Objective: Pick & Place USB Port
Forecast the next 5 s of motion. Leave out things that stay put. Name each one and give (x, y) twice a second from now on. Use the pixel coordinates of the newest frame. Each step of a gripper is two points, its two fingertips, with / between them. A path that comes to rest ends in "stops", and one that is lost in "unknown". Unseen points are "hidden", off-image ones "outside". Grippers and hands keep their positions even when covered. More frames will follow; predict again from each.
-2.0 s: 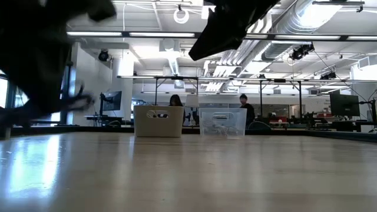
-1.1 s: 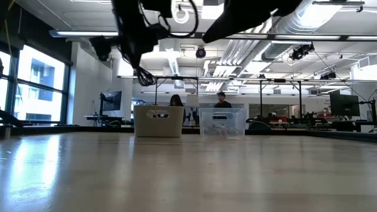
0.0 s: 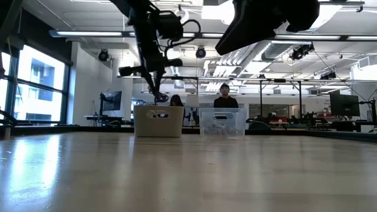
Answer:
black bundled USB cable: (158, 96) (160, 109) hidden hidden hidden hidden hidden hidden hidden hidden hidden
robot's left gripper: (155, 93)/(154, 93) (158, 103)/(155, 103) (162, 101)/(159, 102) (166, 96)/(156, 100) (139, 76)/(122, 79) outside (55, 34)/(46, 25) outside outside outside outside
robot's right gripper: (219, 52)/(218, 49) (221, 53)/(219, 50) (222, 54)/(220, 51) (223, 55)/(221, 52) (227, 59)/(225, 56) (225, 57)/(223, 54) (223, 60)/(222, 56) (226, 64)/(224, 61) (231, 72)/(226, 67) (235, 78)/(228, 73) (237, 85)/(228, 82)

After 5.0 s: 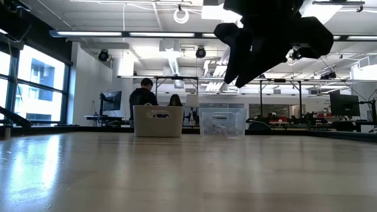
robot's right gripper: (237, 85)/(228, 82) (233, 84)/(224, 80) (233, 83)/(224, 80) (233, 83)/(224, 80) (232, 83)/(224, 80) (233, 83)/(224, 80) (236, 83)/(226, 80) (238, 83)/(228, 81) (238, 83)/(228, 81) (251, 83)/(238, 81) (245, 83)/(234, 80)

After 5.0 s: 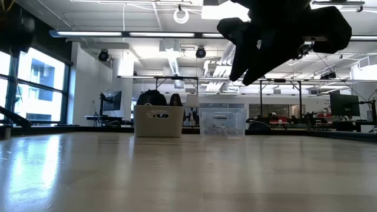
black looped USB cable: hidden (88, 32) (124, 47) (152, 72) (162, 97) hidden hidden hidden hidden hidden hidden
robot's left gripper: outside (92, 35)/(93, 35) (134, 40)/(135, 40) (155, 70)/(156, 70) (165, 105)/(166, 105) (167, 104)/(173, 100) (175, 68)/(178, 63) (151, 12)/(151, 12) outside (102, 20)/(102, 20) (99, 33)/(99, 33)
robot's right gripper: (245, 83)/(234, 80) (237, 49)/(229, 46) (237, 28)/(232, 26) (247, 38)/(240, 36) (249, 41)/(242, 38) (253, 44)/(246, 42) (261, 44)/(254, 40) outside outside outside outside

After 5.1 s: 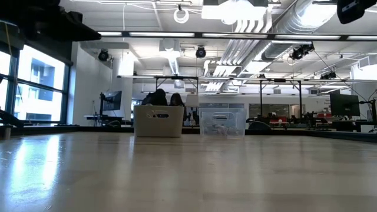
robot's left gripper: (100, 37)/(100, 37) (100, 40)/(100, 40) (98, 48)/(98, 48) (97, 49)/(97, 49) (96, 52)/(96, 52) (91, 64)/(91, 64) (94, 61)/(94, 61) (93, 56)/(93, 56) (91, 67)/(91, 67) (91, 46)/(91, 46) (91, 47)/(91, 47)
robot's right gripper: outside (341, 1)/(341, 1) outside (310, 44)/(310, 44) (298, 54)/(298, 54) (296, 56)/(296, 56) stops

